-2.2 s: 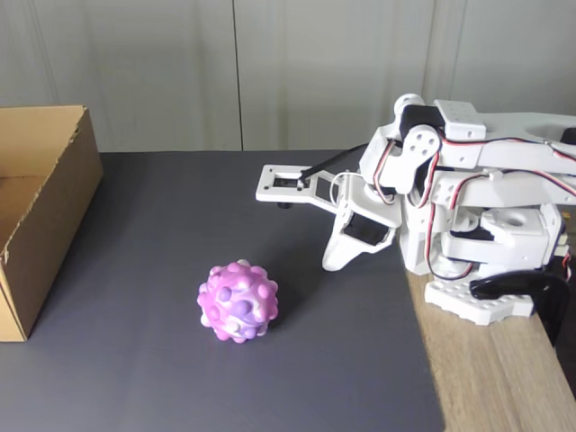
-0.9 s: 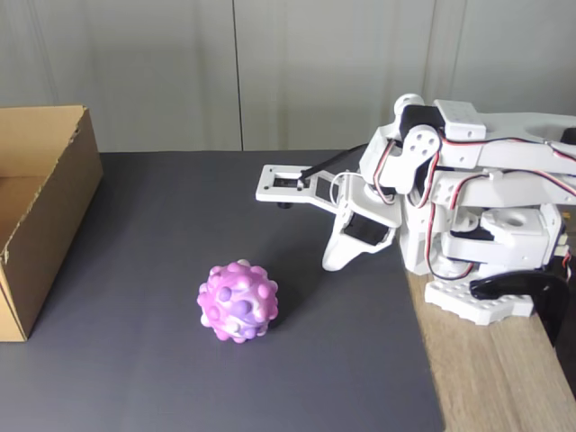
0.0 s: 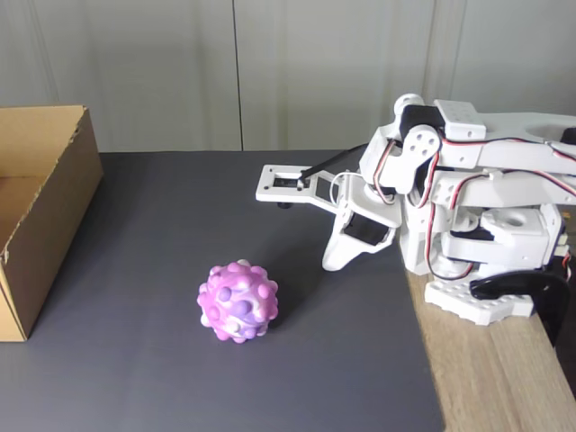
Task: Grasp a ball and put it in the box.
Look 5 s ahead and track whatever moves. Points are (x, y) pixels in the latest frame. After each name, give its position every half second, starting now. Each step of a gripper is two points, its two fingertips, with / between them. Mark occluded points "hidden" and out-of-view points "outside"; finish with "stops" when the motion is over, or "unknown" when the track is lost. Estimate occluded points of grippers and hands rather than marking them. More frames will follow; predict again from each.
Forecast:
pink and purple bumpy ball: (238, 301) (238, 301) (238, 301) (238, 301) (238, 301) (238, 301) (238, 301) (238, 301) (235, 300) (228, 297) (229, 292)
gripper: (203, 160)/(203, 161) (203, 160)/(203, 161) (208, 148)/(208, 148) (207, 144)/(209, 148) (195, 95)/(199, 108) (141, 33)/(143, 43) (72, 73)/(75, 80) (54, 98)/(72, 137) (49, 132)/(91, 205) (46, 185)/(96, 249) (58, 202)/(92, 246)

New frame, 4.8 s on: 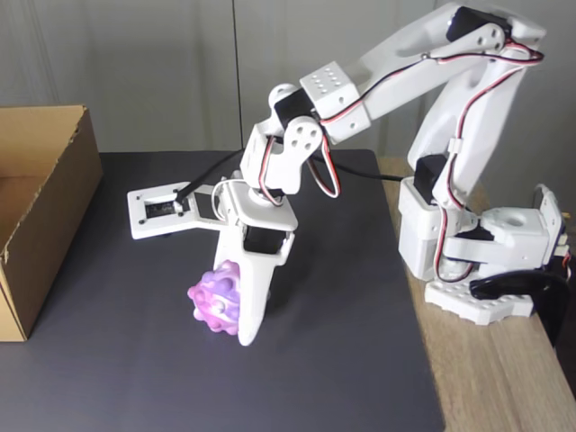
pink and purple bumpy ball: (229, 296) (229, 285) (220, 248) (131, 172) (42, 96) (0, 54) hidden hidden (7, 222) (6, 215) (3, 206)
gripper: (59, 205)/(106, 260) (61, 185)/(82, 215) (63, 95)/(75, 128) outside outside outside outside outside outside outside outside

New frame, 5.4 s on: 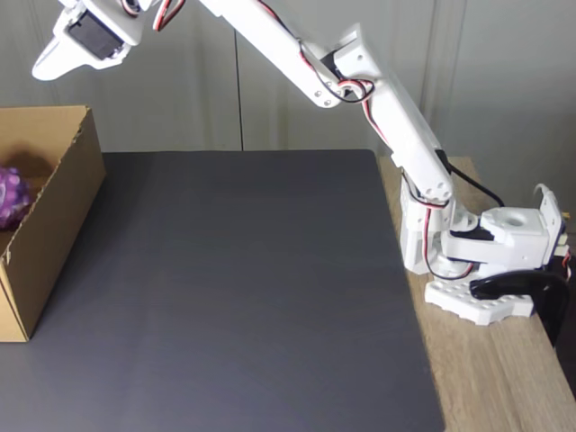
gripper: outside outside outside outside (120, 25)/(120, 25) (169, 65)/(169, 66) (198, 83)/(198, 83) (199, 123)/(199, 123) (205, 158)/(205, 158) (204, 164)/(204, 164) (204, 164)/(204, 164)

